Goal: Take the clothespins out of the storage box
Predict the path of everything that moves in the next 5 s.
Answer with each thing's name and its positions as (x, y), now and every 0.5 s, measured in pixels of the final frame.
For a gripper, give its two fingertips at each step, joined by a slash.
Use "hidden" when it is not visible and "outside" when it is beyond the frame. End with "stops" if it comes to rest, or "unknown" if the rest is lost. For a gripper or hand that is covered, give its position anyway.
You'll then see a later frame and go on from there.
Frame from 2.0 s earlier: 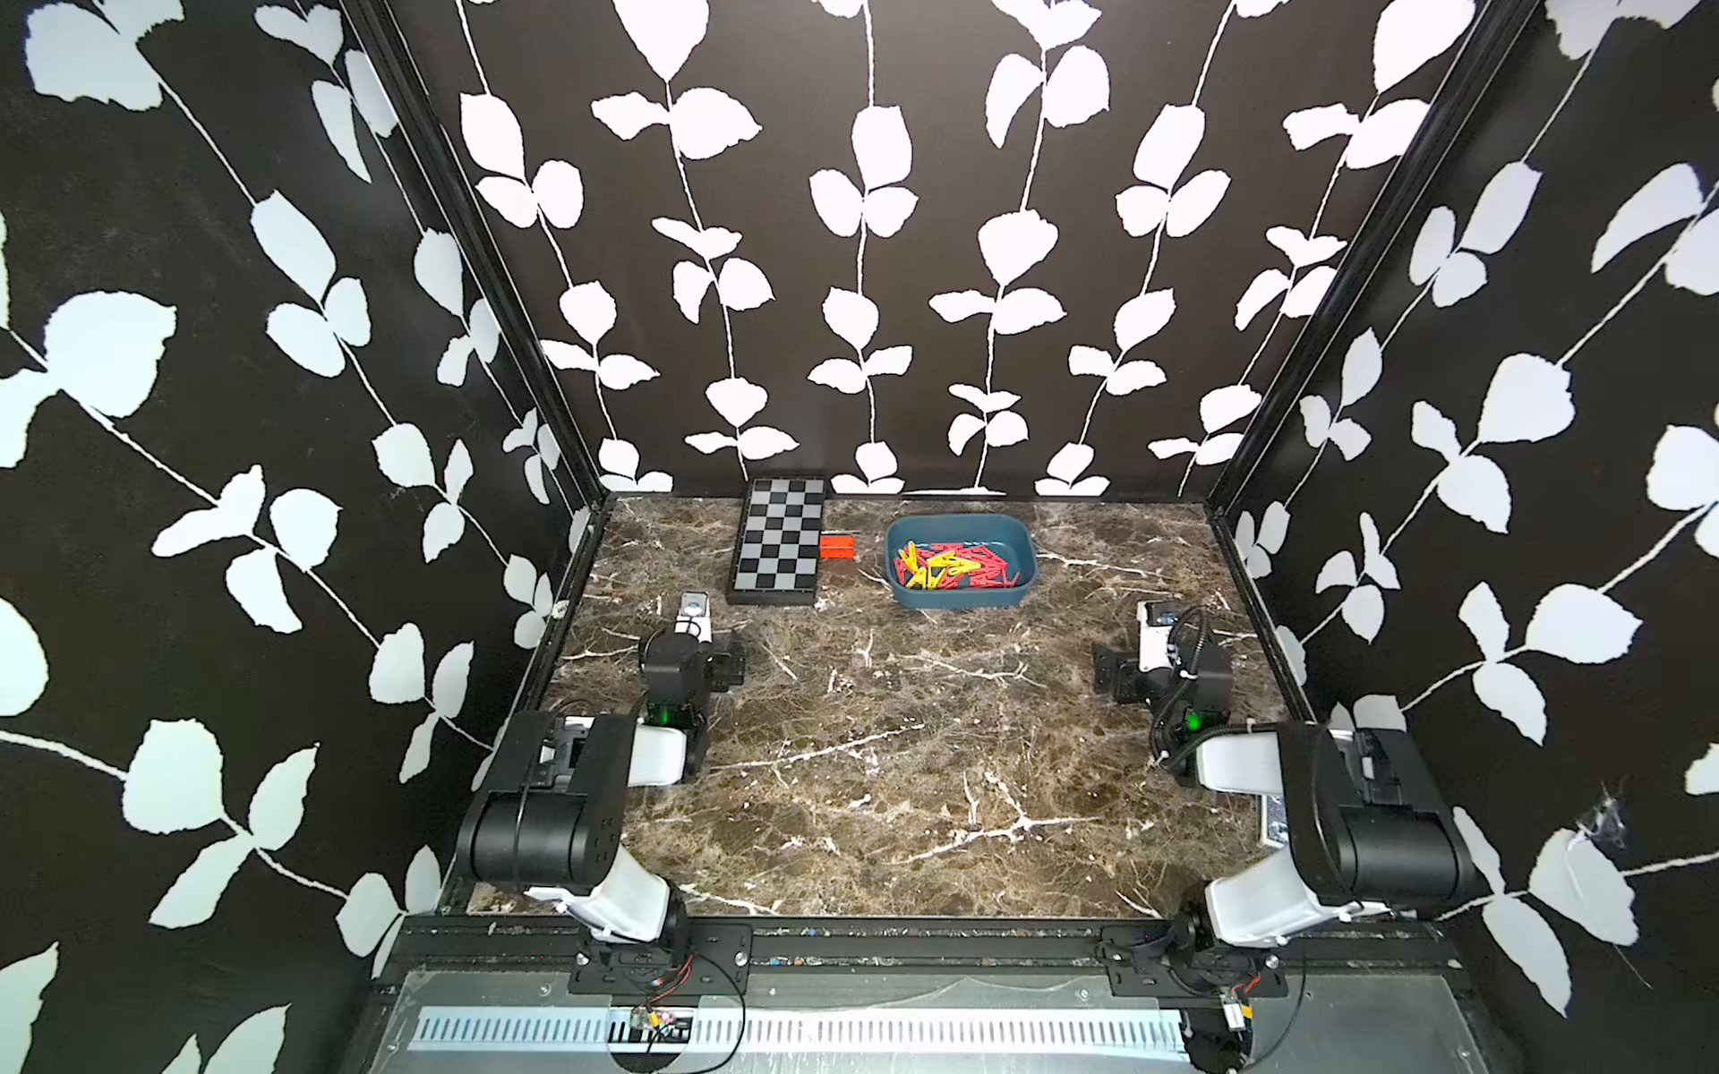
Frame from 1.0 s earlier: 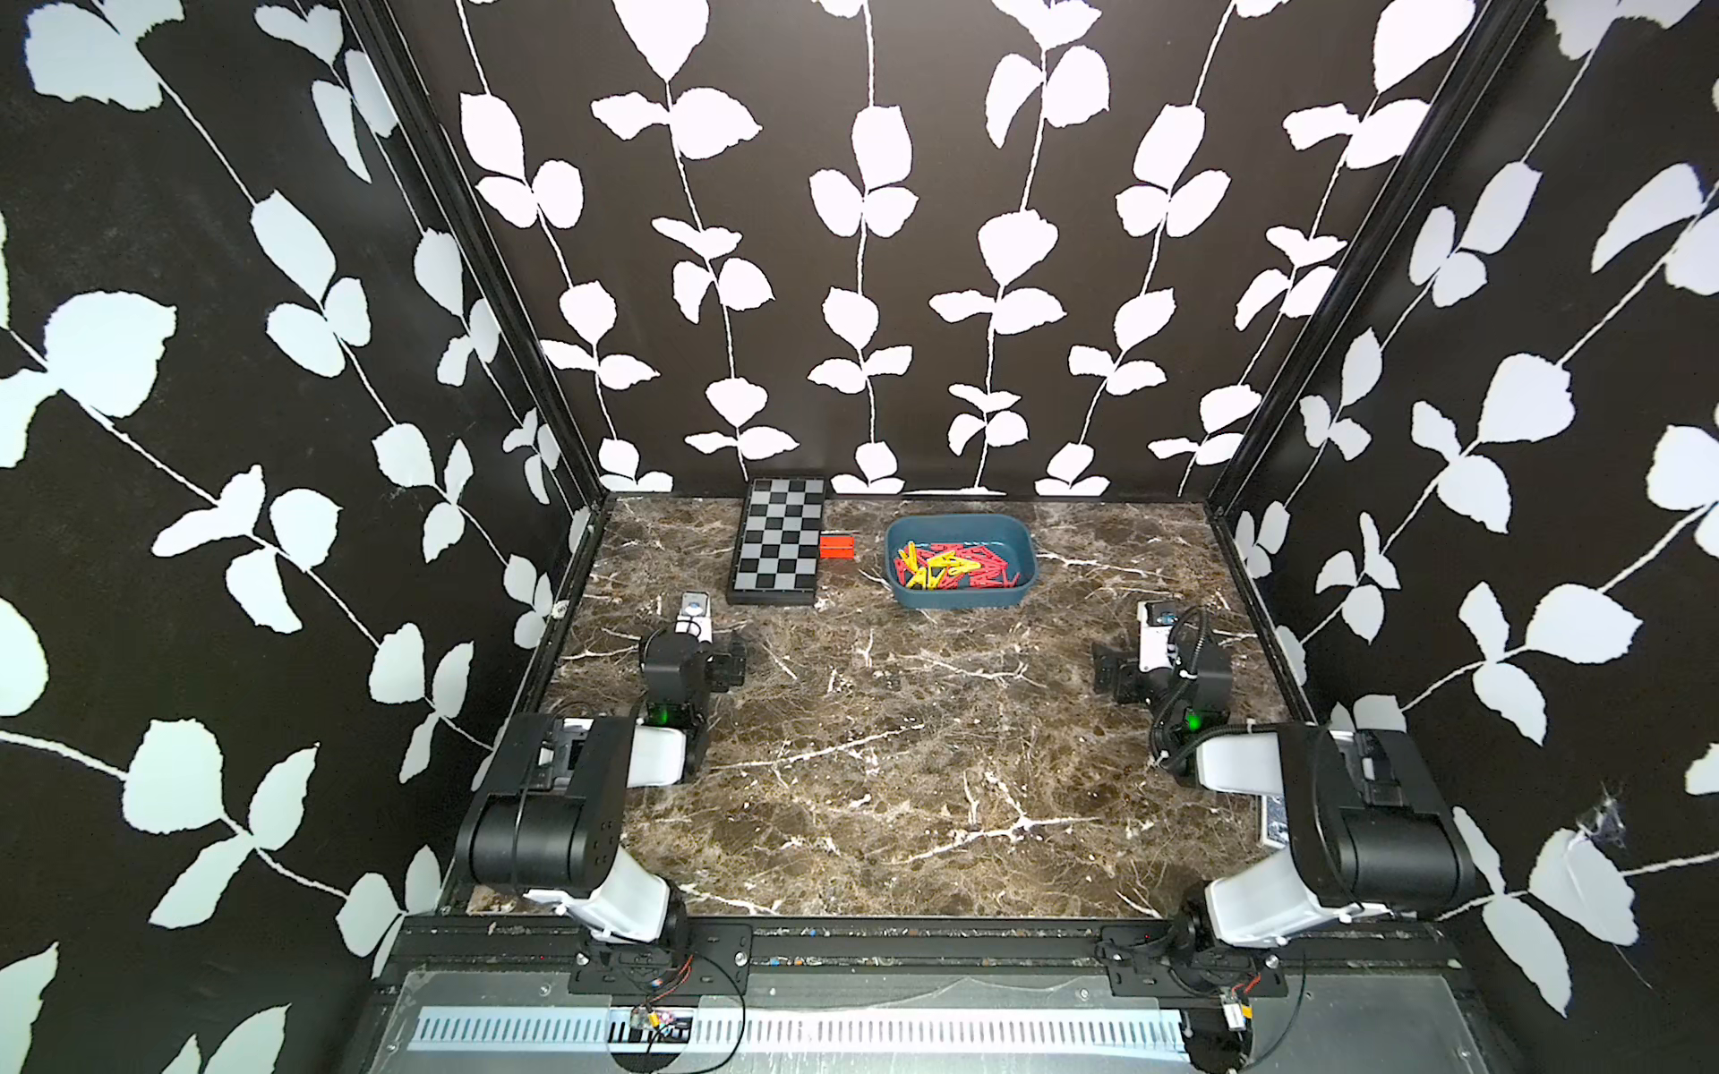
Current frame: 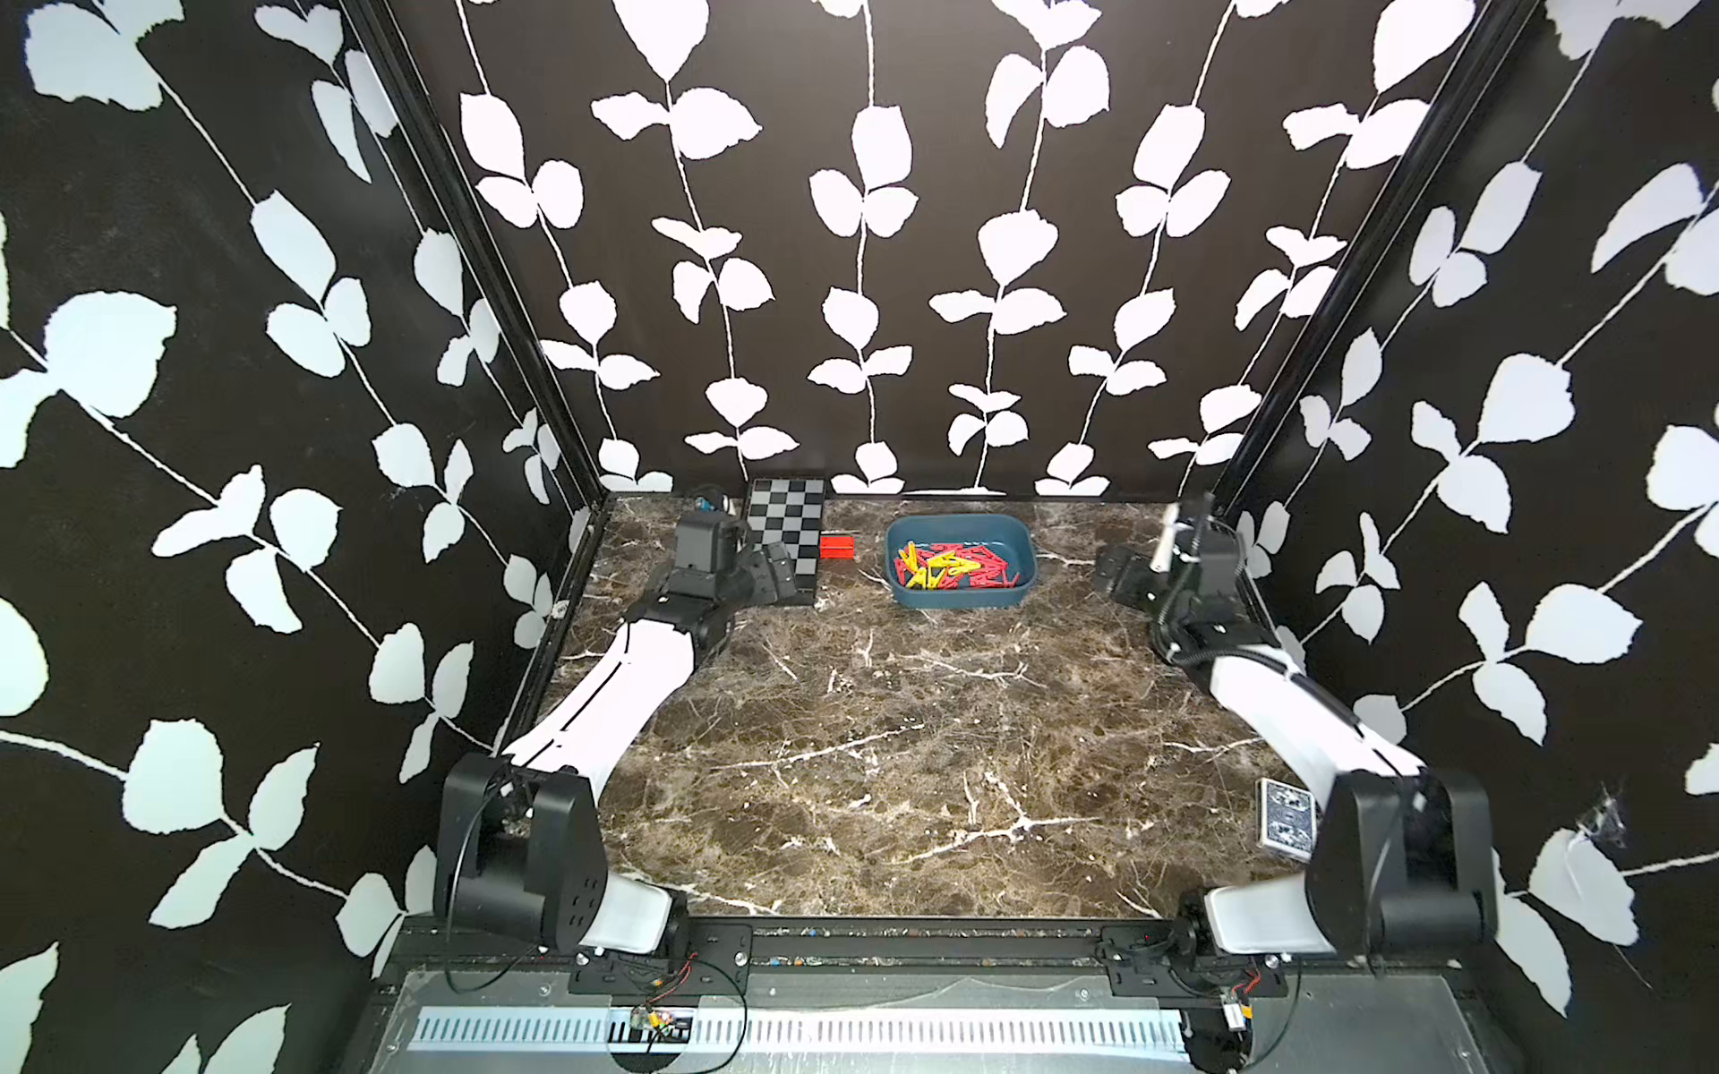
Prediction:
teal storage box: (959, 561) (959, 561) (959, 561) (956, 563) (953, 599) (936, 674) (928, 712) (934, 720) (933, 720) (931, 707) (930, 686)
yellow clothespin: (913, 567) (913, 567) (913, 567) (910, 568) (903, 601) (878, 677) (867, 713) (873, 719) (873, 717) (873, 705) (873, 686)
red clothespin: (988, 561) (988, 561) (988, 561) (986, 563) (983, 599) (969, 673) (963, 710) (969, 719) (968, 717) (966, 704) (964, 683)
red clothespin: (919, 558) (919, 558) (919, 558) (915, 561) (908, 596) (884, 672) (874, 710) (880, 716) (879, 715) (878, 703) (878, 683)
red clothespin: (967, 553) (967, 553) (967, 553) (964, 555) (961, 590) (945, 663) (939, 698) (945, 706) (943, 704) (942, 692) (940, 672)
left gripper: (784, 558)/(782, 596) (811, 558)/(808, 596) (811, 558)/(808, 596) (811, 561)/(808, 599) (812, 562)/(809, 600) (814, 567)/(812, 605) (817, 570)/(814, 608) (816, 574)/(813, 612) stops
right gripper: (1104, 558)/(1104, 591) (1042, 540)/(1045, 564) (1023, 550)/(1039, 561) (1021, 560)/(1031, 563) (1019, 593)/(1030, 596) (1011, 666)/(1024, 669) (1010, 706)/(1023, 708) (1017, 716)/(1030, 719) (1014, 715)/(1027, 717) (1009, 702)/(1023, 704) (1003, 681)/(1019, 683)

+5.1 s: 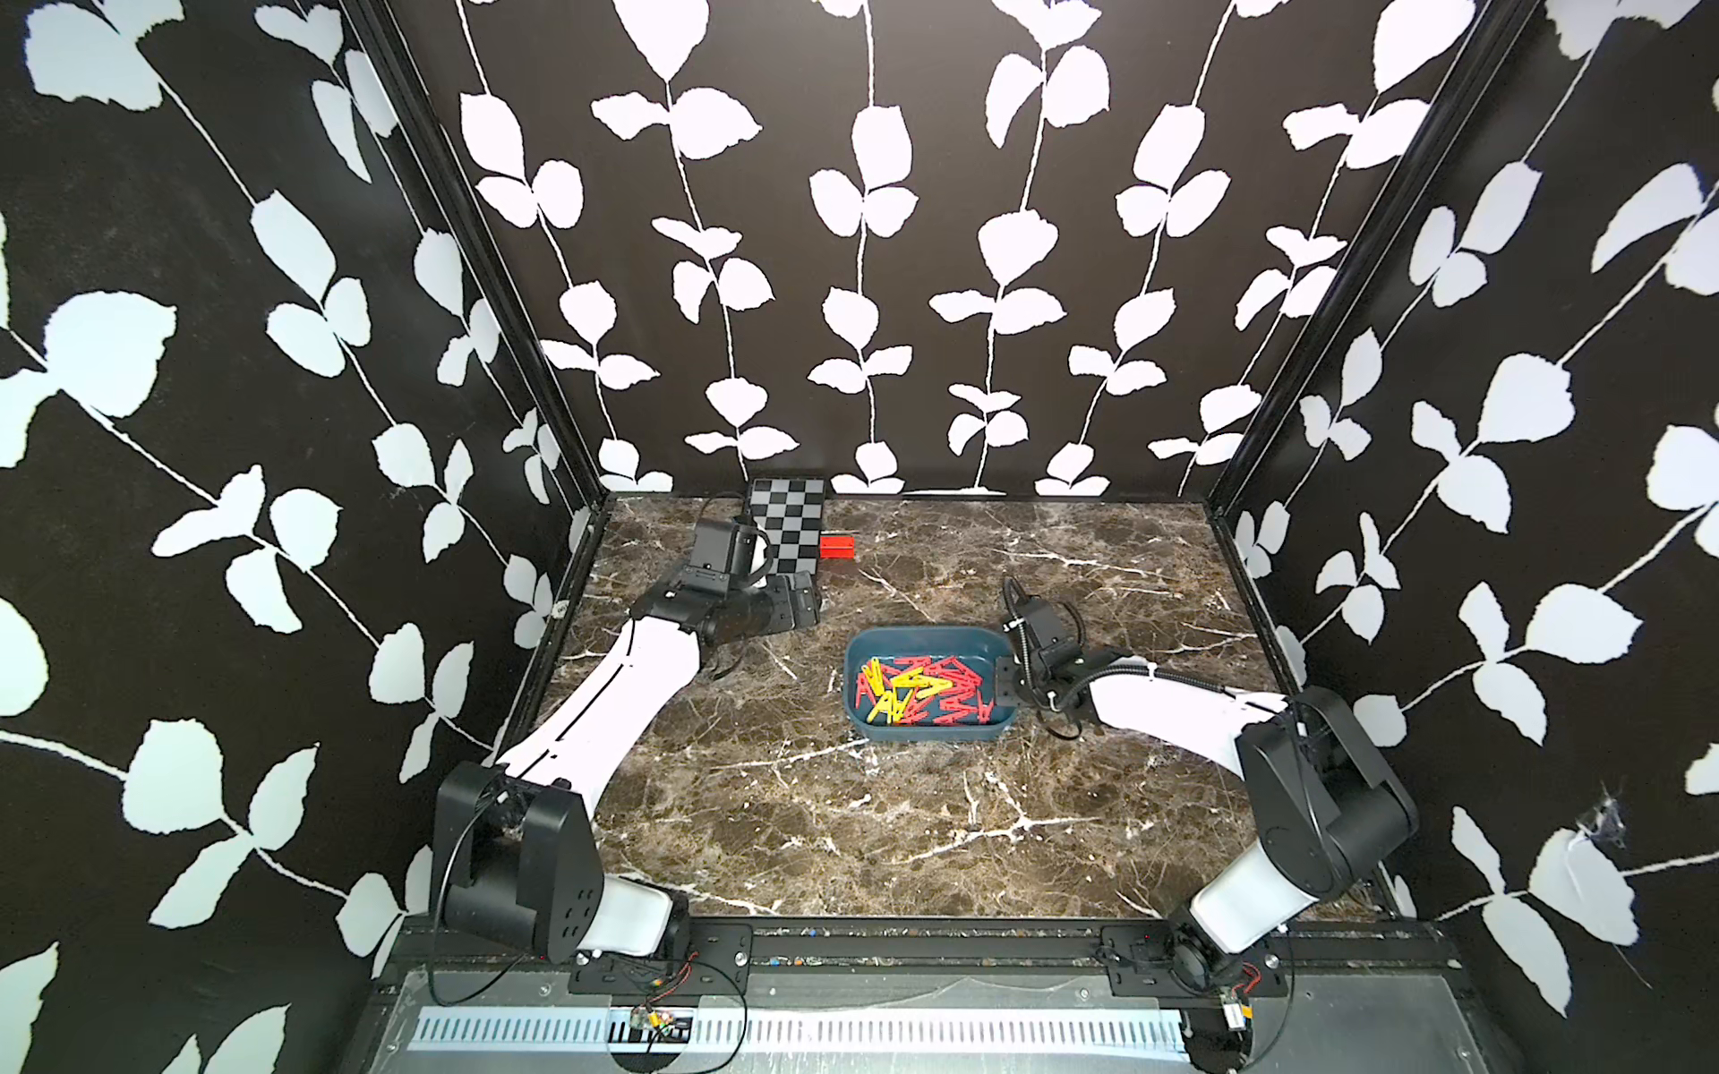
yellow clothespin: (873, 682) (873, 682) (873, 682) (873, 682) (873, 682) (873, 682) (870, 683) (859, 684) (836, 752) (826, 795) (833, 803)
left gripper: (817, 588)/(814, 626) (843, 607)/(841, 644) (884, 644)/(876, 677) (886, 661)/(862, 679) (884, 674)/(859, 685) (877, 678)/(864, 682) (873, 678)/(862, 681) (864, 675)/(854, 678) (843, 746)/(830, 748) (833, 788)/(820, 790) (842, 795)/(824, 797)
right gripper: (1002, 677)/(1018, 679) (991, 647)/(994, 679) (991, 628)/(994, 663) (991, 628)/(994, 663) (991, 628)/(994, 663) (991, 628)/(994, 663) (987, 629)/(989, 664) (973, 633)/(976, 668) (955, 638)/(958, 673) (948, 646)/(952, 682) (947, 654)/(952, 691)

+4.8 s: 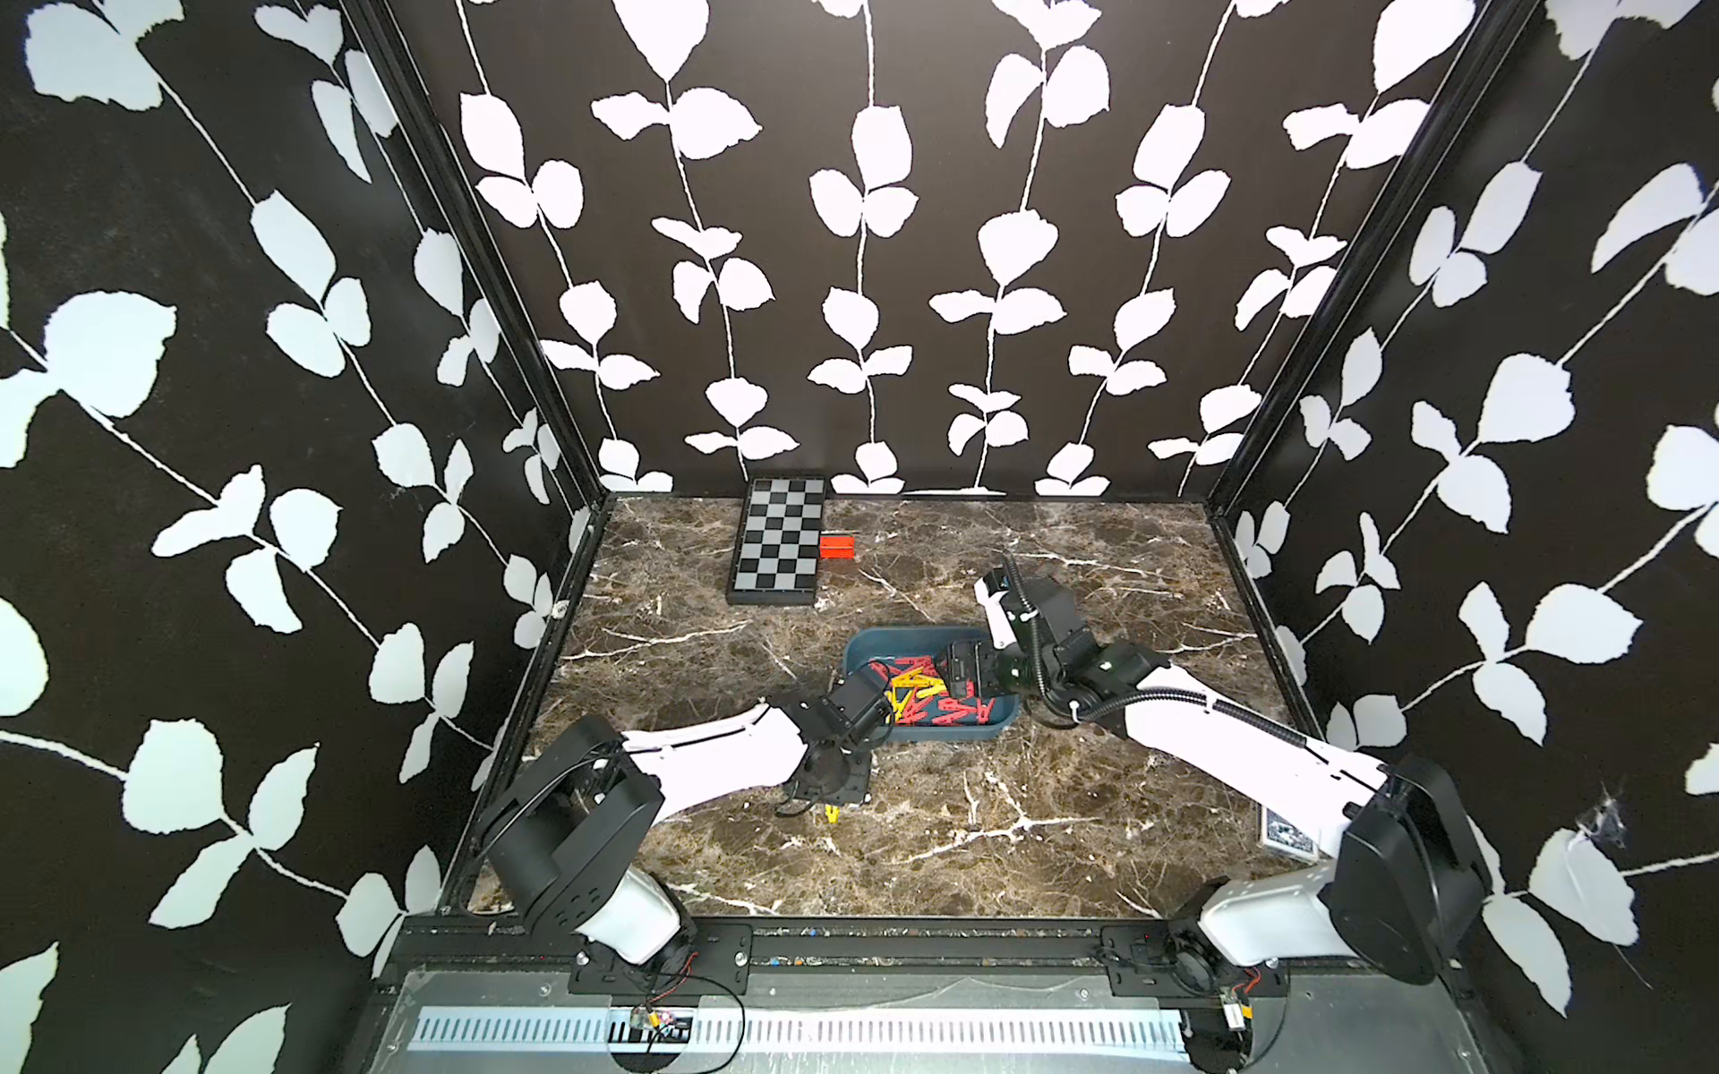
red clothespin: (964, 679) (964, 679) (964, 679) (964, 679) (964, 679) (964, 679) (964, 679) (974, 670) (996, 696) (1008, 750) (1007, 790)
left gripper: (838, 797)/(825, 800) (849, 792)/(822, 792) (845, 716)/(828, 736) (865, 665)/(853, 695) (874, 648)/(865, 683) stops
right gripper: (948, 652)/(954, 690) (945, 655)/(951, 693) (937, 653)/(949, 685) (947, 656)/(966, 675) (954, 666)/(975, 675) (956, 671)/(973, 677) (958, 673)/(970, 677) (966, 662)/(977, 665) (988, 686)/(1000, 689) (998, 741)/(1012, 743) (998, 782)/(1011, 785)

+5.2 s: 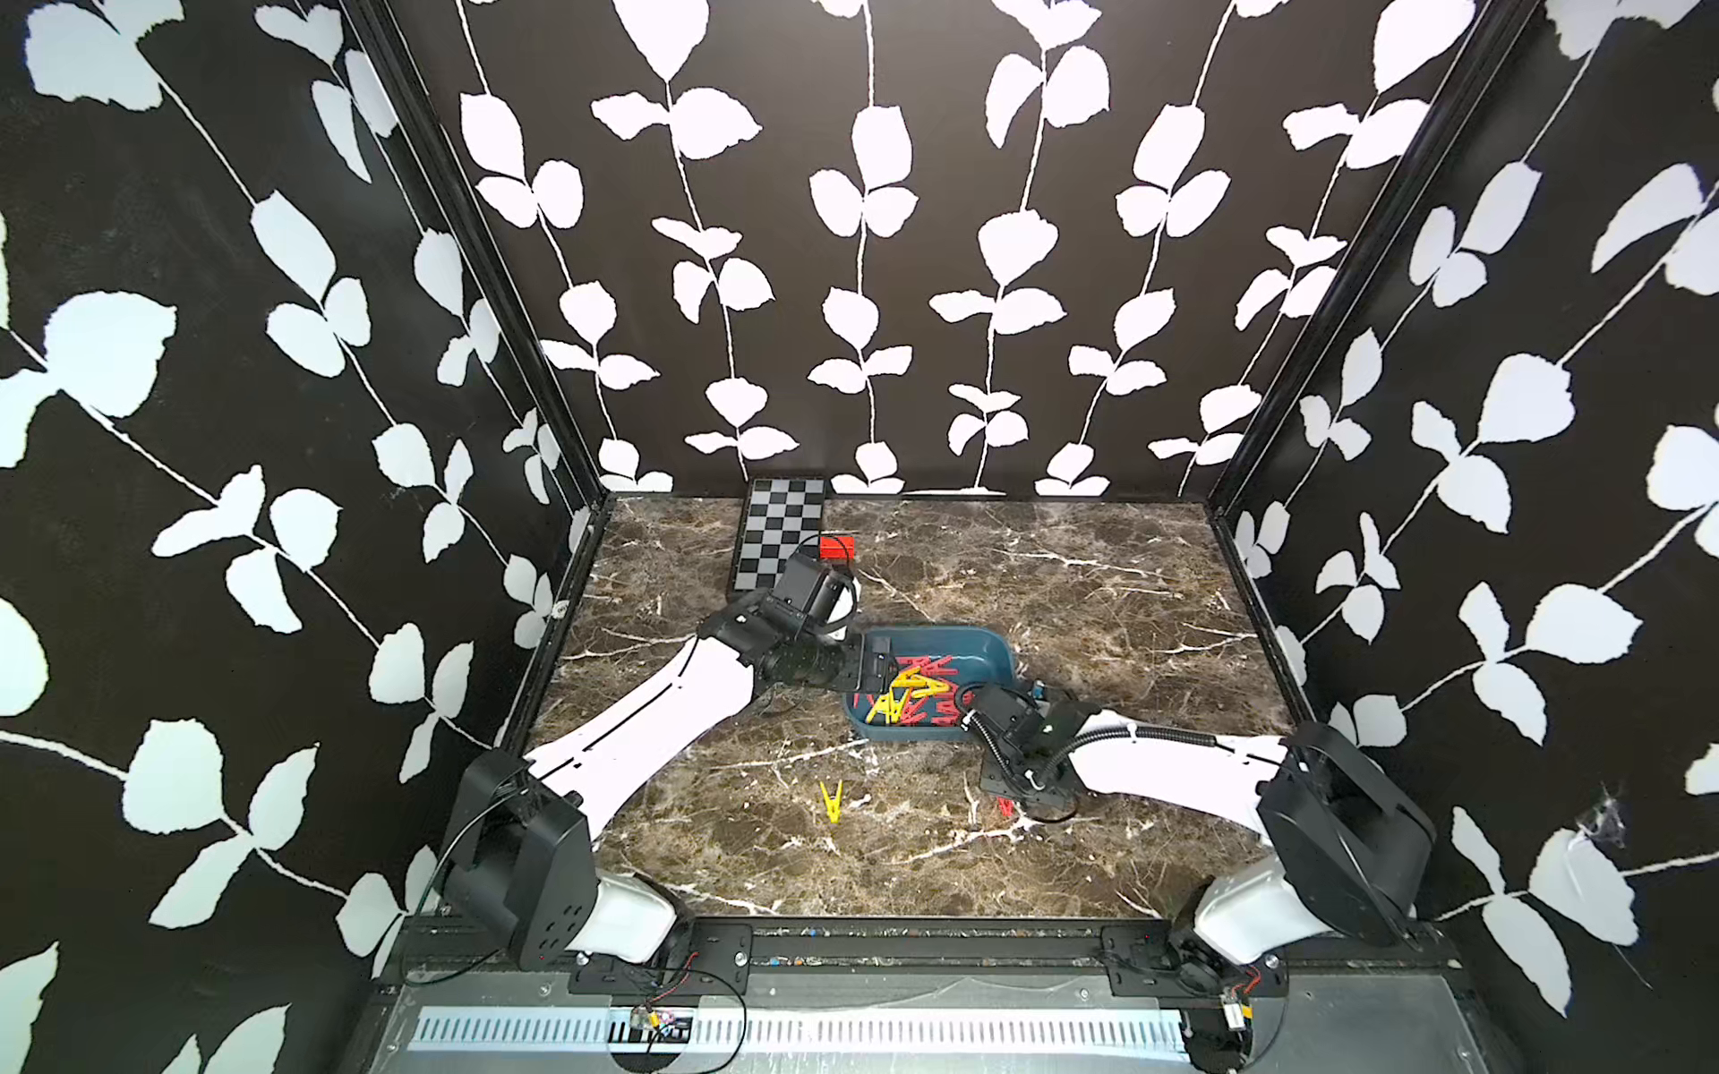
left gripper: (884, 655)/(876, 690) (884, 655)/(876, 690) (885, 654)/(876, 687) (891, 650)/(876, 677) (888, 663)/(867, 677) (885, 670)/(865, 679) (882, 674)/(866, 679) (878, 669)/(868, 672) (878, 658)/(868, 661) (860, 723)/(850, 725) (861, 771)/(851, 774)
right gripper: (997, 789)/(1010, 792) (991, 786)/(1012, 788) (979, 746)/(1002, 758) (977, 683)/(991, 714) (983, 654)/(991, 689) (985, 649)/(992, 684) (988, 647)/(994, 682) (986, 647)/(991, 682) (980, 647)/(986, 682) (978, 669)/(984, 704) (978, 683)/(983, 720)

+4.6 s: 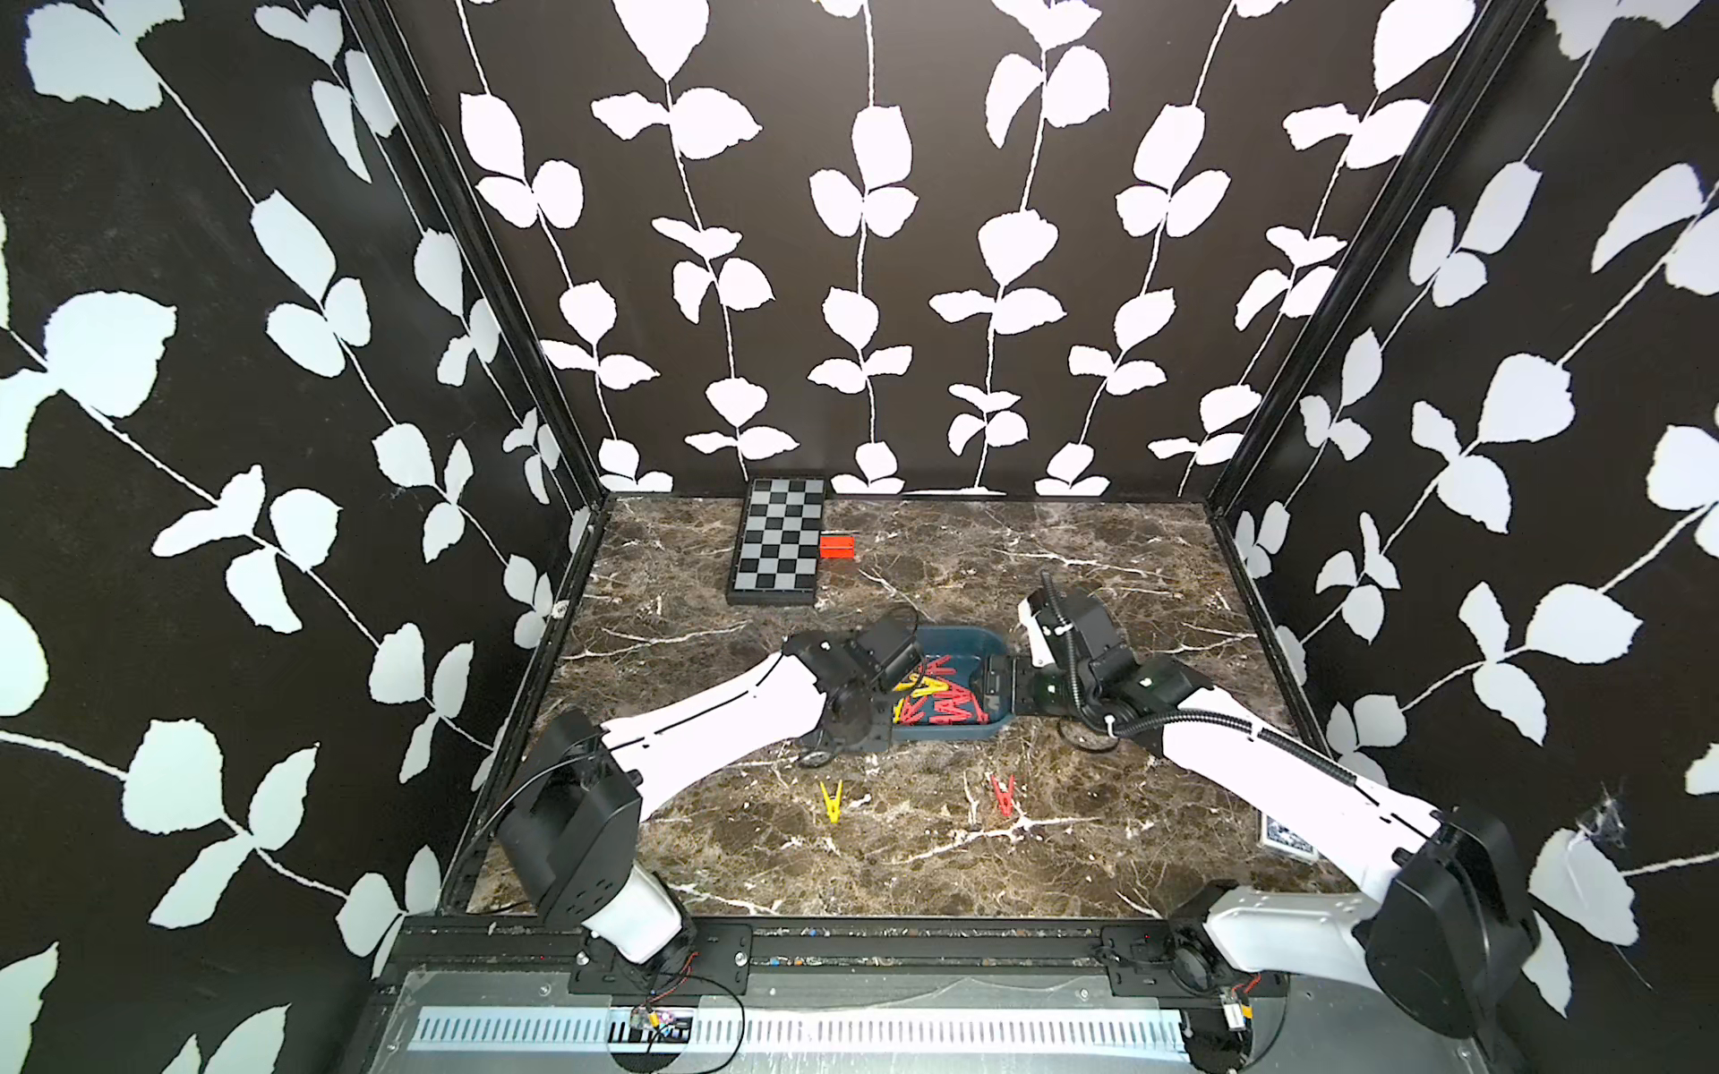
left gripper: (857, 736)/(846, 738) (863, 780)/(852, 782) (865, 798)/(854, 801) (865, 800)/(854, 803) (877, 788)/(857, 791) (881, 742)/(859, 748) (877, 692)/(856, 705) (882, 670)/(858, 686) (886, 654)/(861, 670) (890, 637)/(863, 654) (892, 630)/(865, 647)
right gripper: (978, 674)/(983, 709) (978, 685)/(983, 722) (978, 690)/(983, 728) (978, 690)/(983, 728) (974, 688)/(980, 725) (959, 675)/(967, 710) (942, 666)/(957, 690) (934, 671)/(953, 686) stops

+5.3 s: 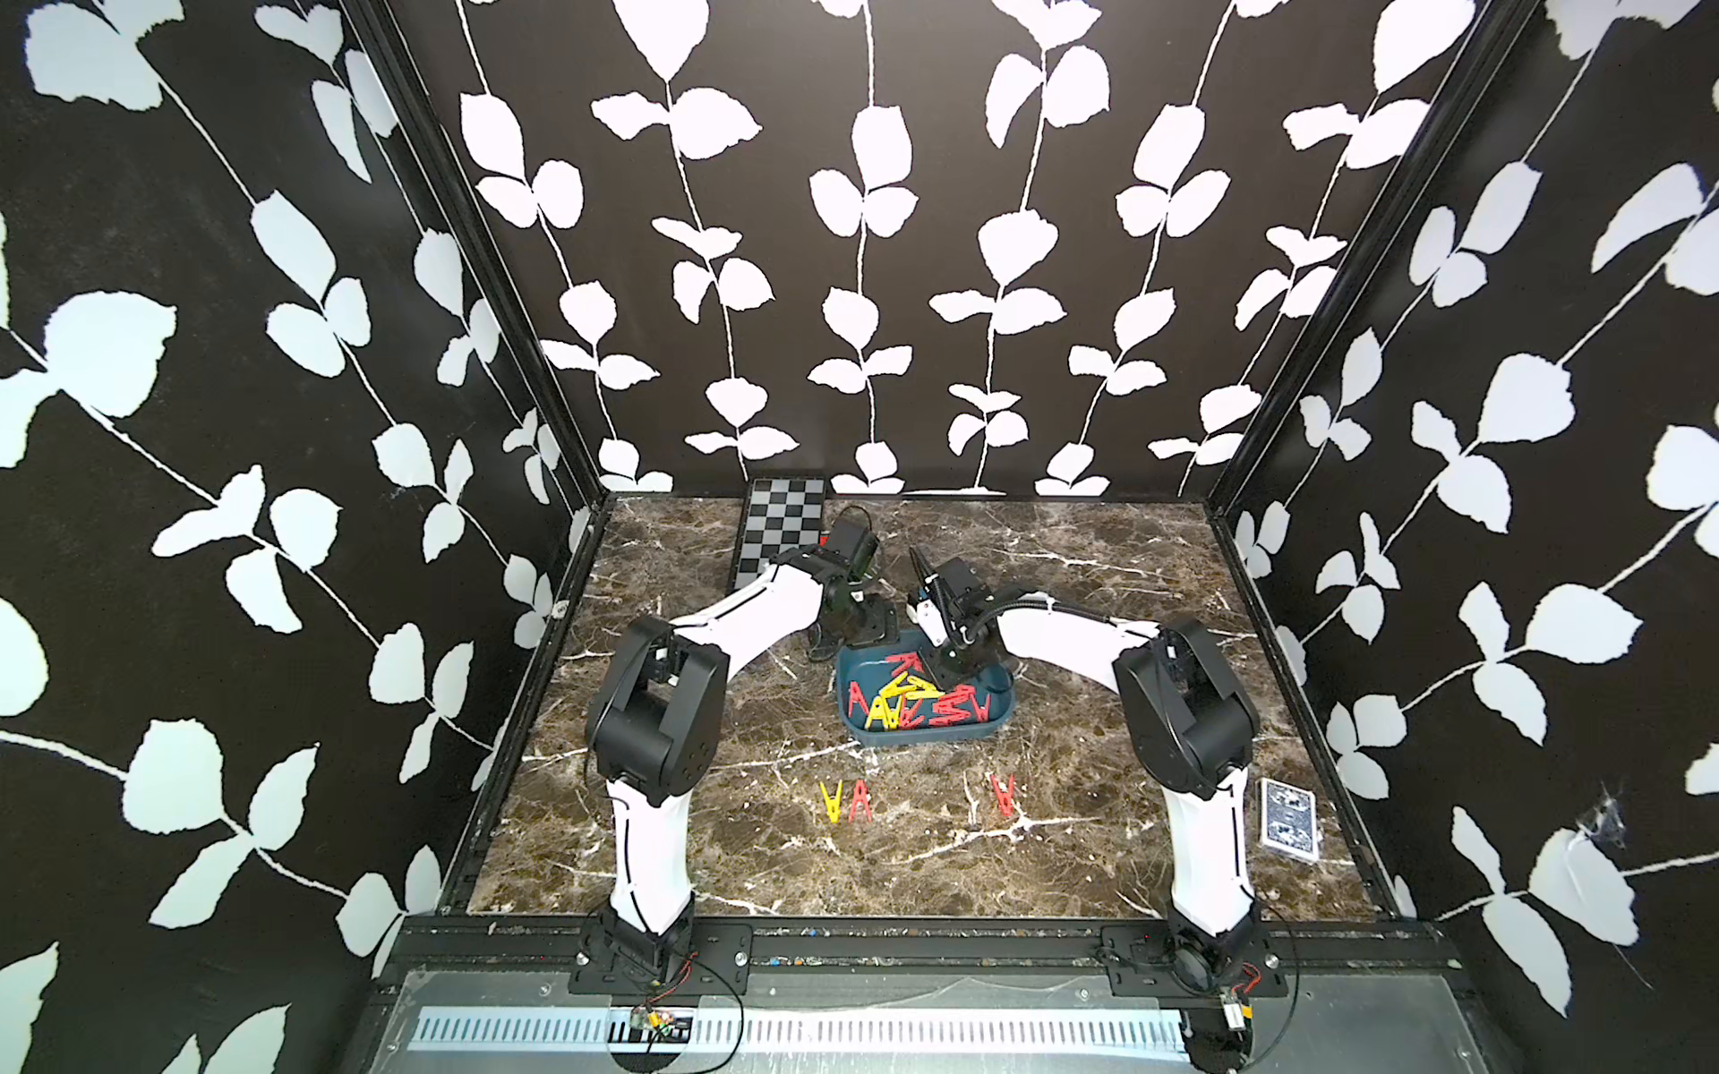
red clothespin: (940, 674) (947, 671) (954, 669) hidden hidden hidden hidden hidden hidden (978, 797) (978, 797)
right gripper: (935, 671)/(945, 677) (942, 668)/(953, 674) (949, 672)/(959, 678) (952, 721)/(962, 726) (955, 769)/(965, 775) (957, 798)/(968, 803) (966, 799)/(976, 805) (965, 796)/(978, 805) (956, 789)/(973, 803) (963, 739)/(979, 763) (970, 690)/(980, 723)

